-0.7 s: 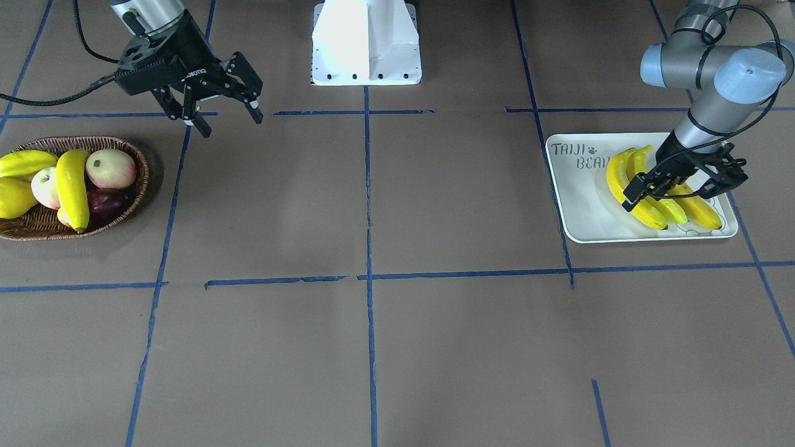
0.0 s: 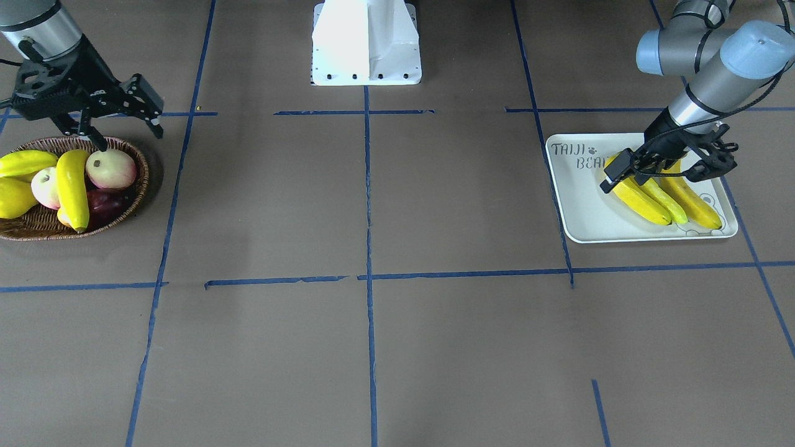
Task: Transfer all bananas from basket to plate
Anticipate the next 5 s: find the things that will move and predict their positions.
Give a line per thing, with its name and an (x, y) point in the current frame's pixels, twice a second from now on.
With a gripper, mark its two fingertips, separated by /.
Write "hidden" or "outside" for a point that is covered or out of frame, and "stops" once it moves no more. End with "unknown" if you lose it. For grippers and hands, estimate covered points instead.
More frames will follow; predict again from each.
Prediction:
yellow banana: (72, 189) (72, 189) (72, 189) (70, 191) (67, 192) (56, 175) (46, 158) (100, 147) (203, 141) (305, 136) (359, 133)
robot's left gripper: (630, 185)/(598, 192) (615, 191)/(582, 198) (612, 191)/(579, 198) (611, 192)/(578, 200) (610, 192)/(577, 199) (610, 192)/(577, 199) (602, 193)/(569, 201) (550, 194)/(517, 200) (478, 174)/(444, 173) (404, 147)/(366, 139) (371, 142)/(333, 132)
robot's right gripper: (139, 139)/(87, 151) (90, 157)/(37, 169) (85, 165)/(36, 176) (84, 168)/(51, 176) (85, 168)/(56, 175) (70, 159)/(49, 165) (52, 130)/(34, 138) (178, 151)/(159, 158) (306, 136)/(289, 145) (361, 112)/(345, 122) (368, 107)/(352, 117)

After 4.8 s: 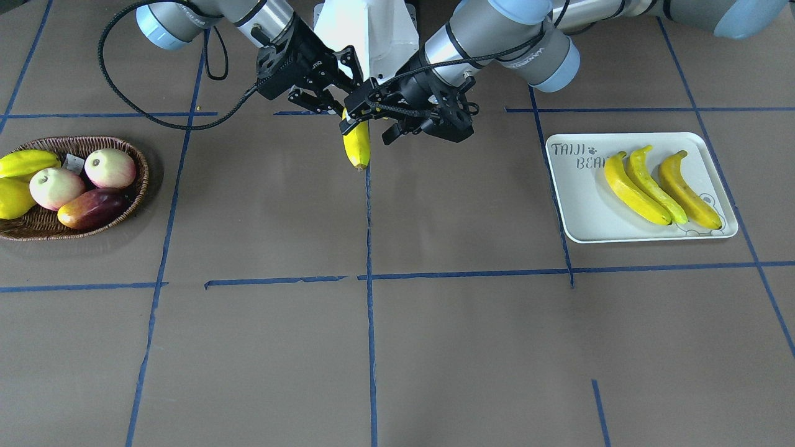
yellow banana: (356, 133) (362, 132) (368, 132) (426, 147) (500, 167) (575, 187) (598, 194) stops
robot's left gripper: (381, 142)/(342, 132) (365, 146)/(334, 139) (360, 151)/(345, 148) (440, 185)/(427, 185) (554, 209)/(542, 212) (604, 207)/(591, 212) (650, 191)/(614, 198) (755, 179)/(709, 179) outside outside outside
robot's right gripper: (367, 108)/(351, 119) (368, 105)/(353, 116) (374, 88)/(343, 110) (353, 83)/(313, 108) (275, 118)/(233, 137) (228, 140)/(184, 156) (150, 164)/(97, 177) (8, 181)/outside outside outside outside

